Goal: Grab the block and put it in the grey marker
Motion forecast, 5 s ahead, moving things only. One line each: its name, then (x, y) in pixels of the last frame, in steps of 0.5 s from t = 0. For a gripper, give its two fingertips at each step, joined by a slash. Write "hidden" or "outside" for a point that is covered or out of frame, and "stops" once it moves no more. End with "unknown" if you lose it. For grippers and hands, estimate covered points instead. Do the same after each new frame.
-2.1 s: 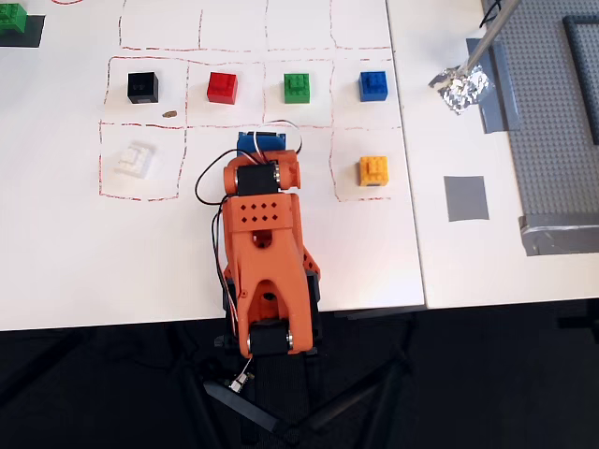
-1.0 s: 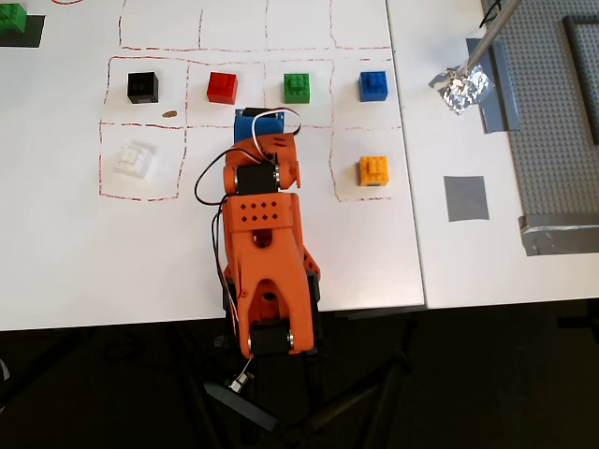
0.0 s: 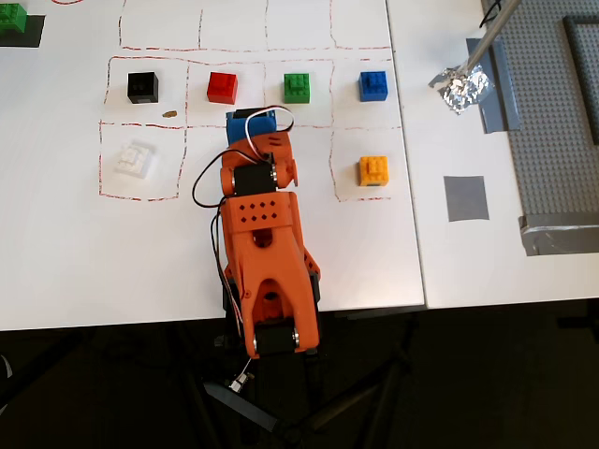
gripper: (252, 118)/(252, 118) (247, 118)/(247, 118) (214, 103)/(214, 103) (171, 78)/(172, 80) (173, 82)/(176, 120) (198, 90)/(194, 144) (215, 105)/(208, 155) (215, 107)/(212, 144) (215, 110)/(215, 131) (208, 92)/(212, 118) (293, 140)/(299, 167)

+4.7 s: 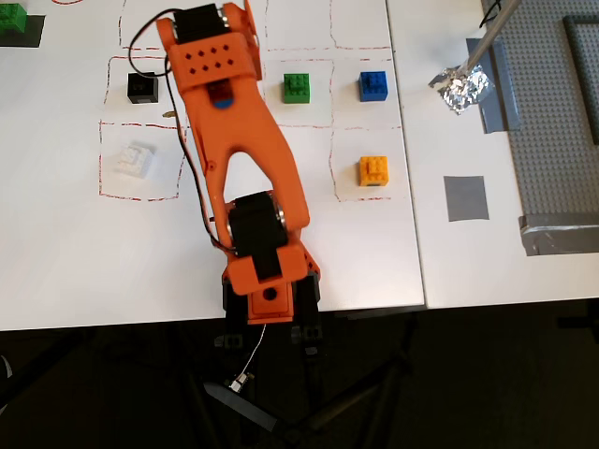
gripper: (233, 122)/(240, 148) (319, 151)/(325, 177) (400, 173)/(404, 198) (448, 192)/(450, 217) (450, 197)/(452, 221) (458, 201)/(461, 252) (397, 191)/(406, 235) (312, 139)/(312, 144) (267, 103)/(267, 103) (262, 118)/(262, 118) (261, 113)/(261, 113)

